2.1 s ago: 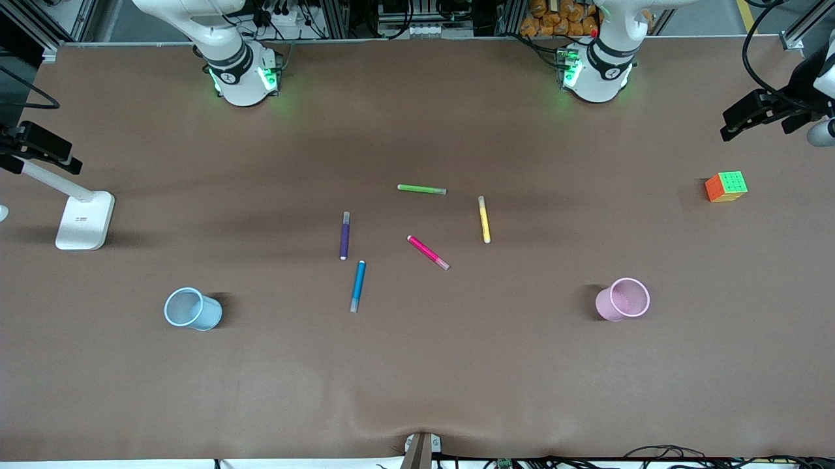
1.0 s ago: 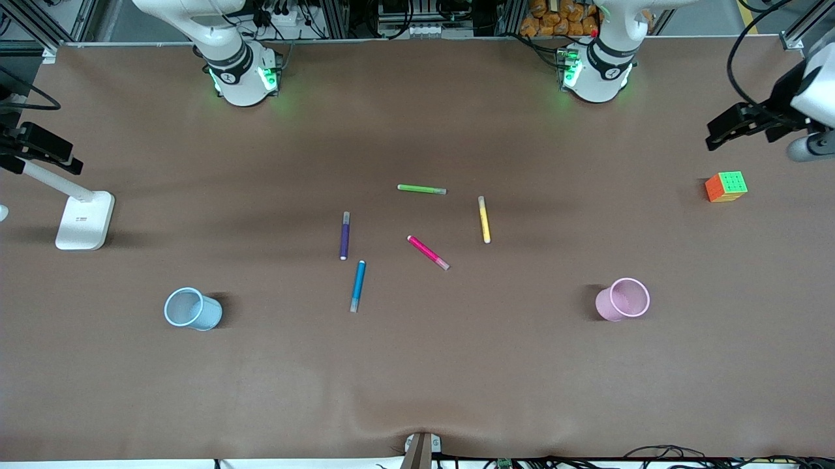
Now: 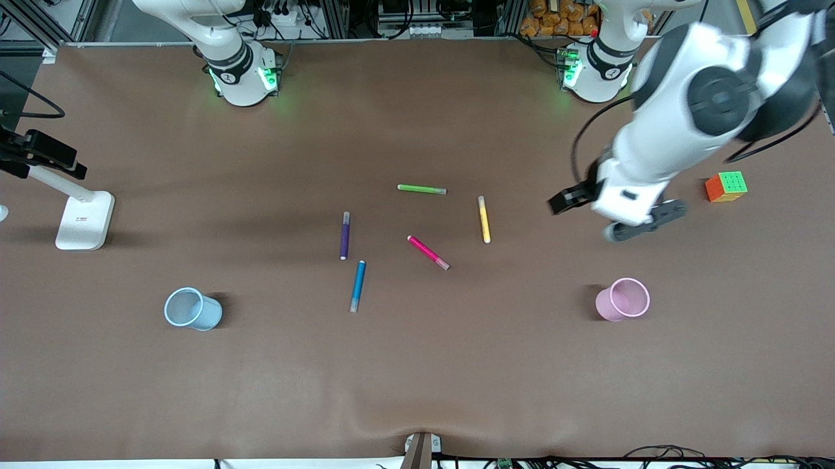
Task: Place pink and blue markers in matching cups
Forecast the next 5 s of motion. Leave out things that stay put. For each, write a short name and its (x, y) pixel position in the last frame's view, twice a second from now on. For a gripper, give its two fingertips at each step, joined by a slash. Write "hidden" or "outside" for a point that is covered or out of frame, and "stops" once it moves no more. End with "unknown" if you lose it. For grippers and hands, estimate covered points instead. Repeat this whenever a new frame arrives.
pink marker: (428, 253) (428, 253) (428, 253) (428, 253) (428, 253) (428, 253) (428, 253) (427, 254) (434, 261) (479, 260) (527, 260)
robot's left gripper: (556, 212)/(596, 194) (489, 233)/(521, 209) (450, 252)/(475, 226) (432, 267)/(454, 241) (434, 272)/(450, 251) (438, 267)/(447, 255) (439, 265)/(445, 258) (439, 267)/(443, 263) (449, 278)/(453, 273) (502, 281)/(507, 276) (554, 283)/(559, 278)
robot's right gripper: (29, 173)/(82, 174) (29, 174)/(82, 175) (29, 174)/(82, 175) (29, 174)/(82, 175) (29, 174)/(82, 175) (29, 174)/(81, 175) (29, 174)/(82, 175) (29, 175)/(82, 175) (36, 180)/(88, 181) (78, 214)/(124, 216) (145, 245)/(191, 242)

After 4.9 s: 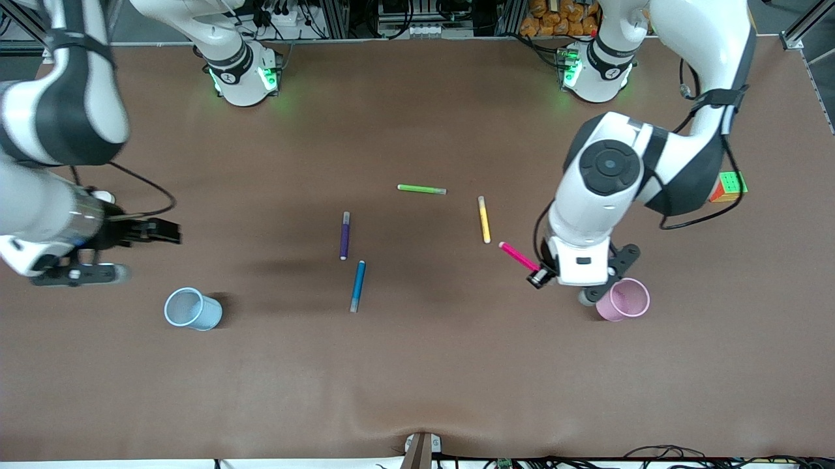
pink marker: (521, 258) (564, 271) (608, 283) (634, 290) hidden hidden hidden hidden hidden (630, 304) (630, 304)
blue marker: (357, 285) (357, 285) (357, 285) (357, 285) (357, 285) (357, 285) (357, 288) (329, 291) (258, 287) (192, 284) (167, 290)
robot's left gripper: (545, 281)/(550, 276) (595, 295)/(600, 289) (634, 305)/(640, 299) (662, 314)/(668, 308) (661, 322)/(667, 316) (657, 318)/(662, 312) (650, 312)/(655, 306) (649, 320)/(667, 295) (647, 318)/(674, 285) (643, 307)/(673, 275) (643, 287)/(678, 255)
robot's right gripper: (132, 242)/(178, 239) (220, 260)/(262, 260) (292, 276)/(332, 274) (318, 279)/(355, 278) (342, 273)/(364, 273) (348, 272)/(365, 272) (355, 272)/(362, 272) (339, 280)/(346, 280) (272, 271)/(279, 272) (189, 267)/(196, 270) (170, 270)/(177, 273)

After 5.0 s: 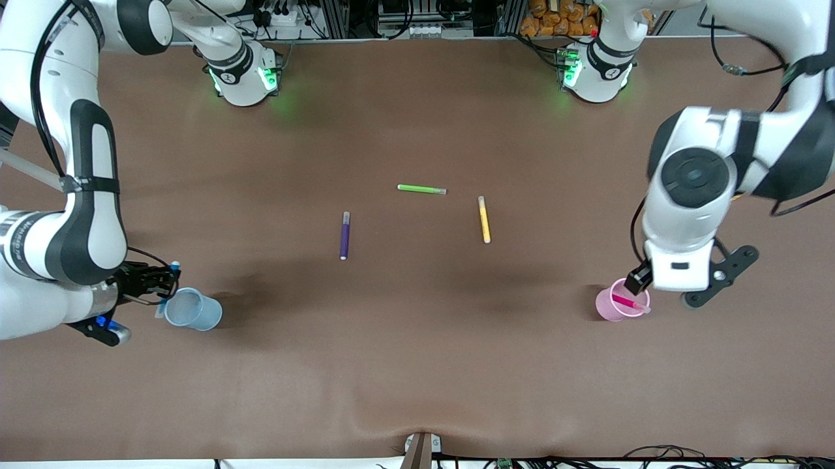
blue marker: (167, 290) (187, 289) (189, 295) (191, 304) stops
robot's left gripper: (643, 287)/(678, 256) (668, 256)/(709, 228) (692, 223)/(737, 200) (712, 203)/(761, 181) (725, 189)/(777, 173) (734, 155)/(790, 144) (713, 128)/(767, 118) (704, 121)/(757, 112) stops
robot's right gripper: (170, 270)/(176, 273) (192, 271)/(197, 275) (195, 272)/(200, 277) (186, 270)/(203, 289) (165, 283)/(188, 299) (121, 289)/(152, 297) (69, 263)/(113, 267) (32, 216)/(89, 217) (24, 196)/(82, 194) (27, 167)/(82, 163) (4, 153)/(64, 148)

